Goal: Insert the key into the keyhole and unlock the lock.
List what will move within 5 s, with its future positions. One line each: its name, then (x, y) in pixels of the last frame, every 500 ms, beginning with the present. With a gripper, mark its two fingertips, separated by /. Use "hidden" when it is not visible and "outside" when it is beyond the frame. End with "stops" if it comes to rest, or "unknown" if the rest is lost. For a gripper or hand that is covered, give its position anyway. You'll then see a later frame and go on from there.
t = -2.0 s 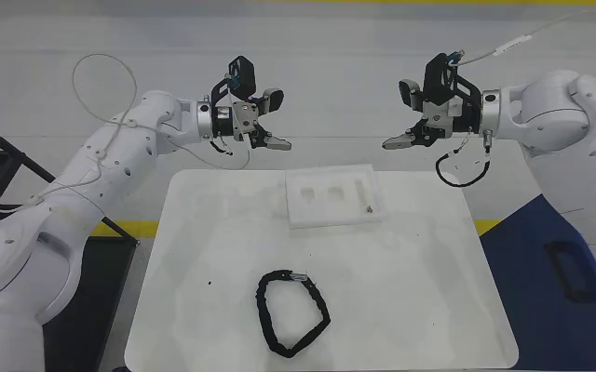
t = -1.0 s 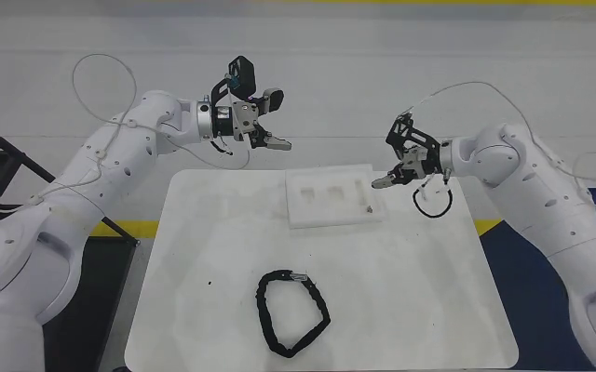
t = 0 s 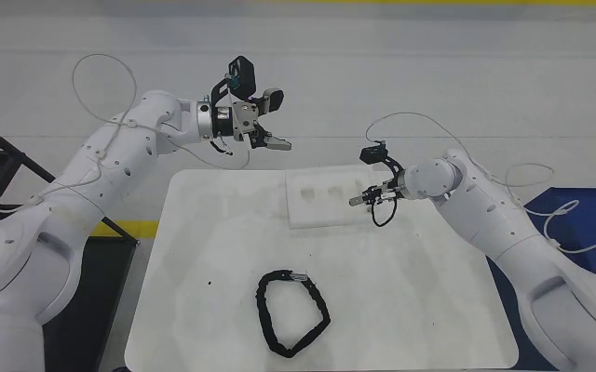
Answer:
silver key: (370, 210) (370, 210) (370, 210) (370, 210) (370, 210) (370, 210) (368, 210) (368, 210) (370, 207) (370, 199) (367, 190)
robot's right gripper: (349, 204)/(383, 192) (349, 203)/(384, 192) (347, 212)/(384, 199) (345, 217)/(382, 205) (352, 215)/(376, 208) (355, 215)/(373, 210) (363, 214)/(368, 213) (366, 213)/(368, 212) (371, 209)/(371, 209) (372, 202)/(372, 202) (368, 190)/(368, 190)

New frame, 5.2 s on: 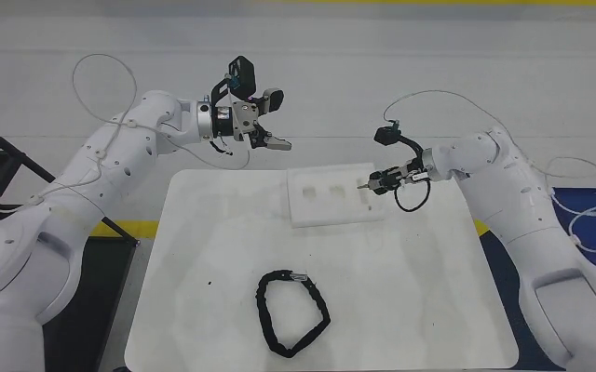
silver key: (366, 186) (379, 197) (392, 201) stops
robot's left gripper: (282, 95)/(291, 149) (282, 95)/(291, 149) (282, 95)/(291, 149) (283, 99)/(293, 153) (291, 166)/(294, 215) (302, 210)/(295, 260) (303, 233)/(294, 283) (303, 233)/(294, 283) (297, 241)/(291, 293) (295, 252)/(288, 304) (299, 256)/(293, 297)
robot's right gripper: (368, 187)/(368, 187) (383, 201)/(383, 201) (398, 204)/(398, 204) stops

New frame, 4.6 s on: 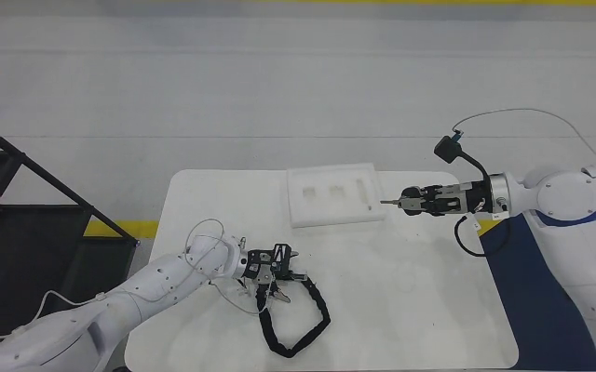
silver key: (393, 202) (393, 202) (393, 202) (384, 217) (374, 231) (370, 242) (371, 243) (370, 242) stops
black chain lock: (292, 312) (292, 312) (291, 312) (299, 293) (308, 274) (317, 257) (319, 249) (324, 247) (330, 247) stops
robot's left gripper: (296, 252)/(289, 304) (299, 260)/(294, 295) (299, 276)/(299, 278) (312, 271)/(311, 273) (324, 259)/(323, 261) (334, 237)/(333, 239) (335, 233)/(335, 236) (344, 236)/(343, 239) (347, 226)/(347, 228) (350, 230)/(350, 232) (351, 228)/(351, 231)
robot's right gripper: (398, 205)/(399, 205) (398, 205)/(399, 205) (398, 205)/(399, 205) (398, 205)/(399, 205) (383, 231)/(383, 230) (379, 248)/(379, 247) (381, 245)/(380, 244) (375, 247)/(375, 247) (372, 247)/(373, 247) (371, 242)/(371, 242) (371, 242)/(371, 242)

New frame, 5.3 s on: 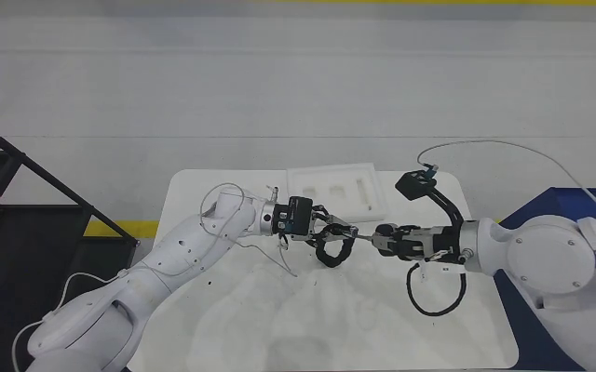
black chain lock: (334, 246) (335, 246) (336, 246) (336, 246) (335, 246) (335, 247) (335, 247) (334, 254) (332, 262) (328, 262) (327, 267)
robot's left gripper: (351, 230)/(351, 232) (351, 232)/(351, 234) (352, 231)/(352, 233) (351, 230)/(351, 232) (351, 232)/(351, 234) (352, 232)/(352, 235) (353, 233)/(352, 235) (351, 240)/(350, 242) (352, 244)/(351, 246) (347, 246)/(347, 248) (347, 248)/(346, 250)
robot's right gripper: (371, 241)/(372, 241) (370, 240)/(371, 240) (370, 240)/(371, 240) (369, 241)/(370, 241) (368, 240)/(368, 240) (365, 240)/(365, 240) (359, 240)/(364, 238) (365, 283)/(385, 224) (367, 297)/(363, 223) (366, 294)/(363, 219) (374, 287)/(371, 211)

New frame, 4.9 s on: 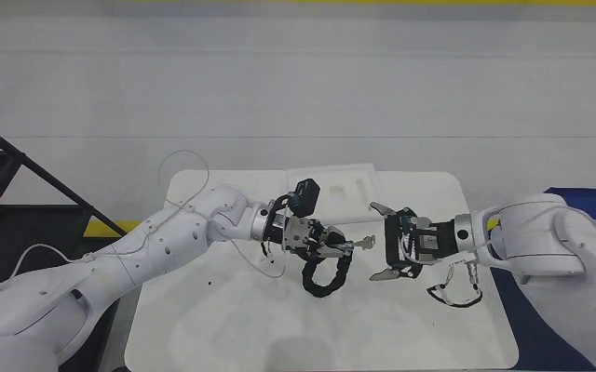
silver key: (363, 243) (364, 242) (364, 244) (364, 246) (365, 248) (364, 250) (363, 251) (353, 252) (337, 253) (323, 257) (319, 270)
black chain lock: (327, 267) (330, 267) (330, 270) (329, 271) (329, 269) (328, 268) (327, 268) (323, 271) (318, 276) (314, 280) (313, 279)
robot's left gripper: (346, 248)/(346, 250) (348, 248)/(348, 250) (349, 251)/(349, 253) (348, 252)/(348, 254) (349, 253)/(349, 254) (346, 252)/(346, 254) (345, 253)/(345, 254) (345, 249)/(345, 251) (324, 249)/(324, 251) (304, 255)/(305, 263) (299, 188)/(303, 229)
robot's right gripper: (373, 285)/(371, 209) (362, 282)/(367, 213) (361, 266)/(367, 228) (360, 248)/(362, 238) (355, 249)/(355, 249) (357, 256)/(364, 230) (362, 261)/(367, 241) (355, 257)/(356, 254) (358, 278)/(363, 234) (363, 289)/(369, 227) (375, 241)/(377, 186)

